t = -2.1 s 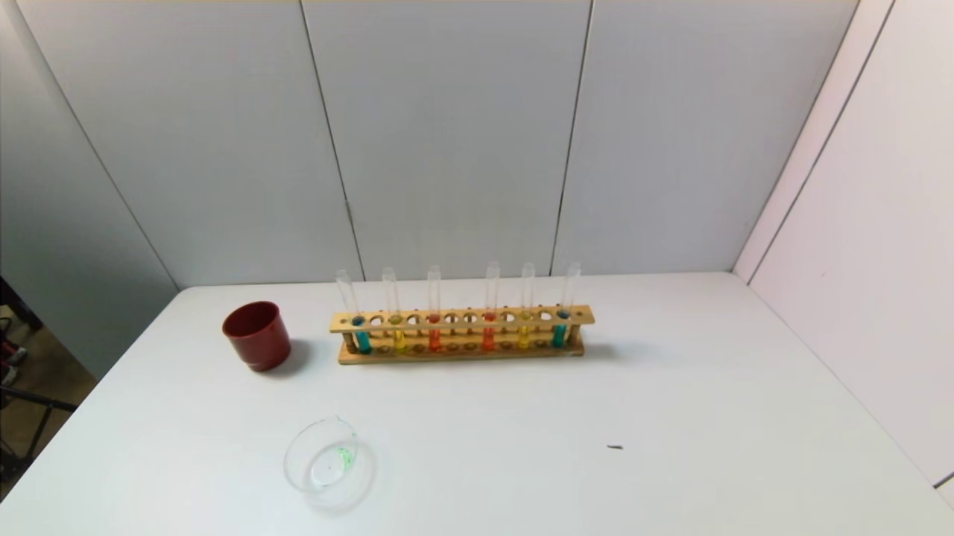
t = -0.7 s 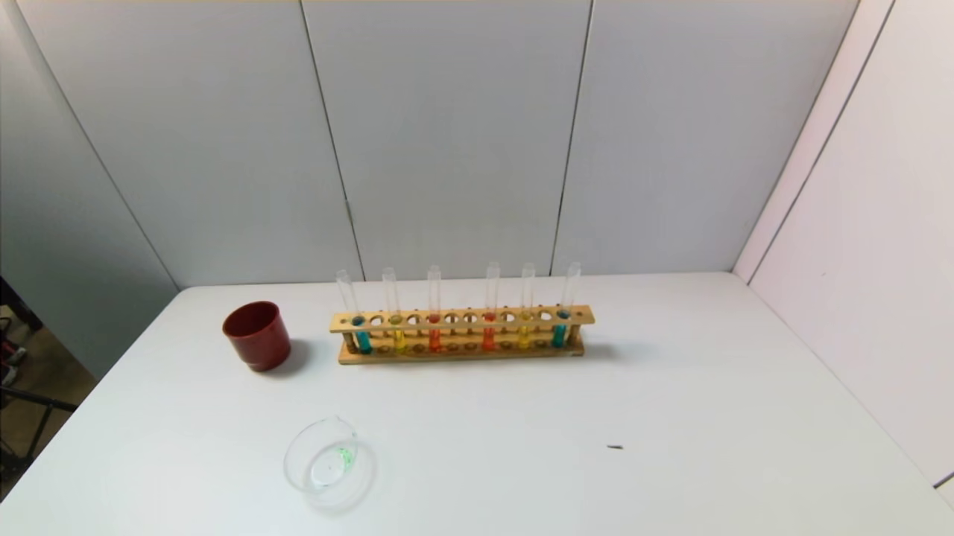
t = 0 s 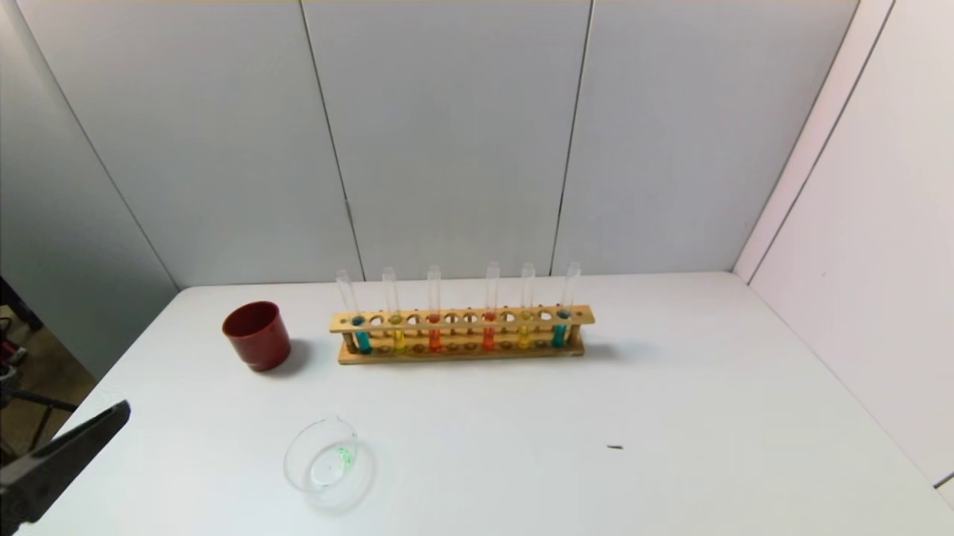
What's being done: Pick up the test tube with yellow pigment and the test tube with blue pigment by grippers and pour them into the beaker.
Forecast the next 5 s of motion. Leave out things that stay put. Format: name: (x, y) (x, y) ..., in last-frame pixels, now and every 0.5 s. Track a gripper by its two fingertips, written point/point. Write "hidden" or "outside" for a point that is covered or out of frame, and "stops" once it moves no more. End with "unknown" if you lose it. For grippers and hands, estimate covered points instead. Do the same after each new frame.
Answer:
test tube with blue pigment: (353, 313) (353, 313) (353, 313) (353, 313) (353, 313) (353, 313) (353, 312) (352, 311) (351, 310) (347, 298) (344, 287)
robot's left gripper: (34, 388)/(131, 409) (185, 300)/(261, 315) (257, 281)/(321, 292) (291, 284)/(349, 291) (304, 286)/(360, 291) (321, 288)/(376, 294) (328, 283)/(373, 288) (347, 289)/(356, 290) (344, 287)/(352, 288) (338, 276)/(348, 277) (338, 264)/(347, 265)

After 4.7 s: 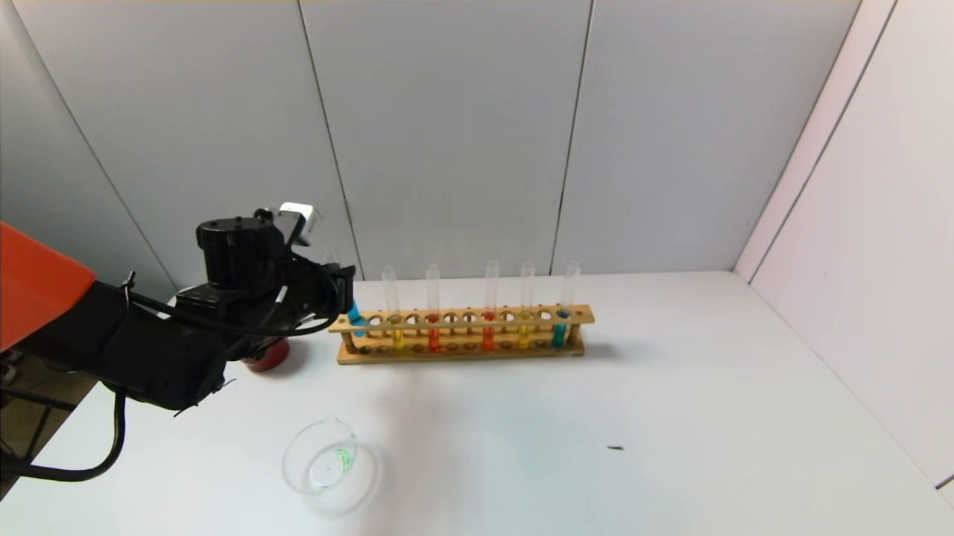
test tube with blue pigment: (346, 293) (342, 281) (329, 257) (304, 248) (238, 311) (196, 403) (204, 426) (224, 451) (216, 469) (212, 481) (220, 479)
robot's left gripper: (338, 270)/(347, 271) (336, 258)/(345, 259) (328, 231)/(338, 233) (307, 214)/(318, 216) (242, 272)/(255, 275) (209, 362)/(222, 367) (228, 384)/(240, 391) (255, 412)/(265, 420) (242, 431)/(250, 442) (247, 455)/(253, 466) (260, 444)/(265, 454)

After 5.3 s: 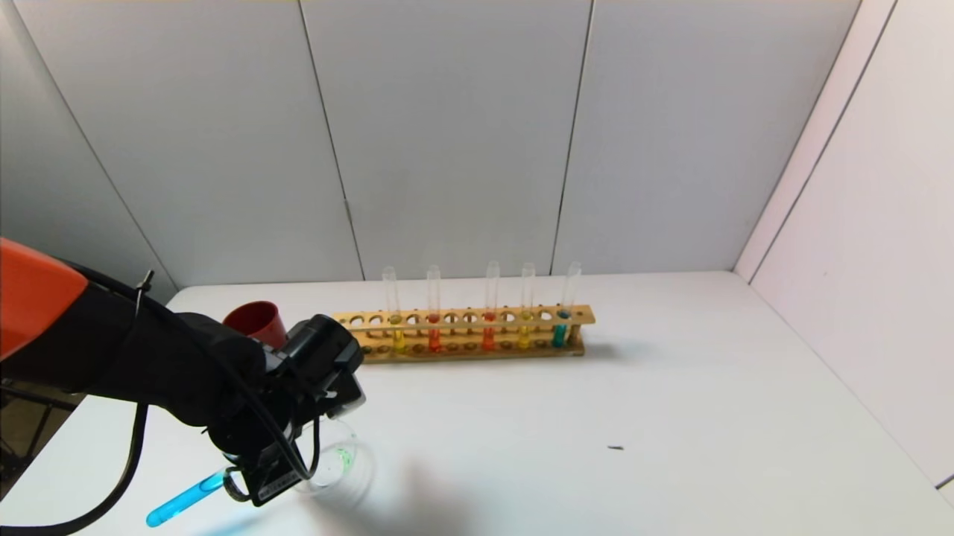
test tube with blue pigment: (227, 476) (221, 478) (215, 480) (211, 481) (215, 476) (212, 470) (212, 459) (213, 460) (208, 463) (205, 455) (212, 390)
robot's left gripper: (269, 446)/(274, 457) (264, 451)/(267, 463) (263, 456)/(265, 469) (260, 460)/(261, 473) (264, 460)/(265, 474) (257, 460)/(256, 474) (252, 458)/(250, 473) (255, 459)/(253, 474) (250, 460)/(248, 475) (258, 453)/(261, 468) (262, 387)/(273, 396)

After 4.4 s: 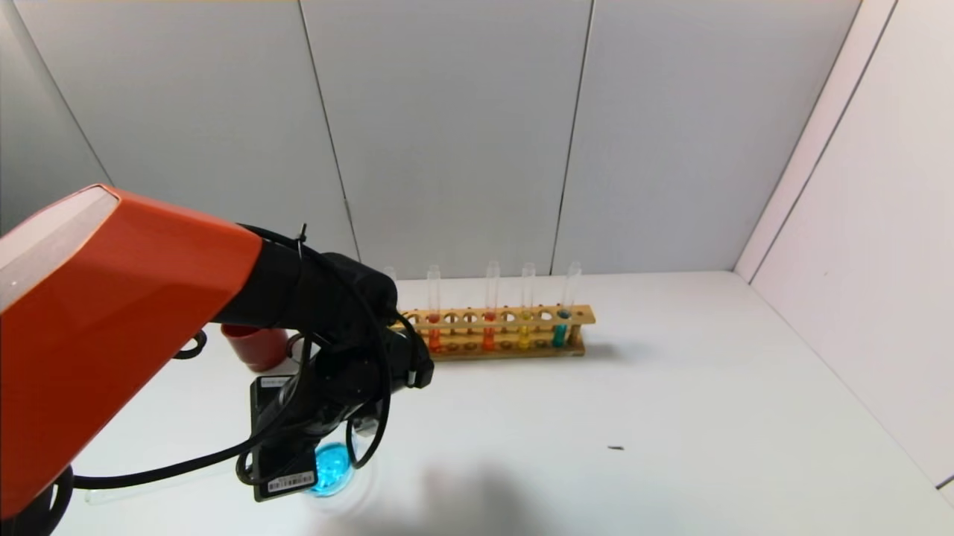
test tube with blue pigment: (204, 467) (210, 403) (217, 338) (216, 269) (212, 243) (227, 255) (236, 270) (240, 285) (245, 300) (251, 305) (257, 307)
robot's left gripper: (254, 453)/(255, 468) (269, 408)/(278, 418) (232, 313)/(246, 318) (218, 232)/(232, 234) (208, 209)/(221, 210) (223, 227)/(235, 227) (241, 247)/(252, 247) (246, 254)/(256, 254) (250, 278)/(260, 278) (242, 286)/(265, 286) (211, 276)/(277, 277)

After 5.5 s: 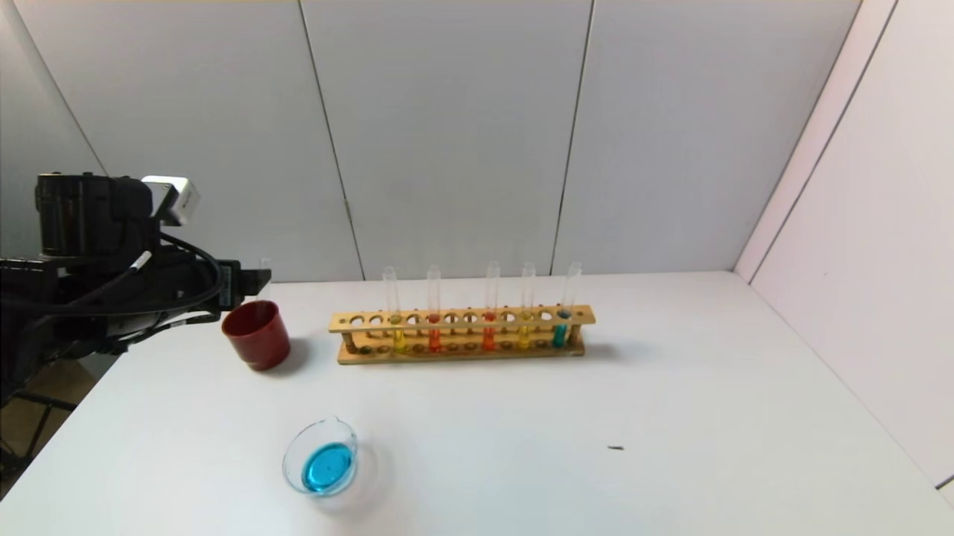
robot's left gripper: (187, 273)/(266, 275) (194, 285)/(282, 286) (244, 305)/(331, 306) (306, 308)/(384, 306) (344, 300)/(415, 299) (350, 290)/(415, 288) (355, 292)/(420, 291) (365, 293)/(415, 293) (387, 290)/(397, 290) stops

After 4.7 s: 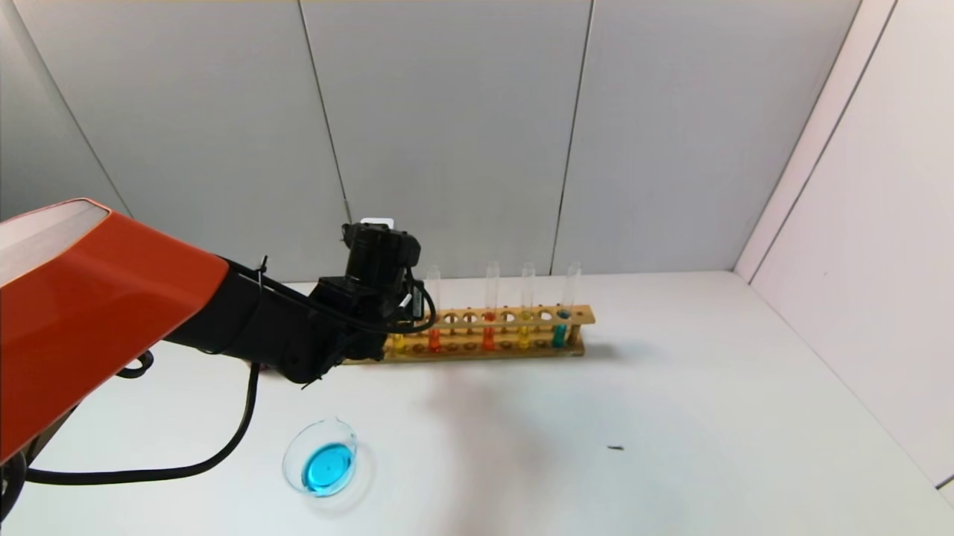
test tube with yellow pigment: (394, 311) (394, 311) (393, 306) (391, 290) (388, 268) (379, 244) (323, 270) (247, 328) (195, 382) (180, 419) (178, 450)
robot's left gripper: (388, 291)/(398, 291) (388, 294)/(397, 294) (387, 285)/(397, 285) (386, 266)/(396, 267) (384, 245)/(394, 245) (378, 216)/(389, 216) (334, 227)/(346, 229) (254, 289)/(267, 295) (217, 348)/(228, 357) (214, 388)/(222, 399) (221, 417)/(227, 430)

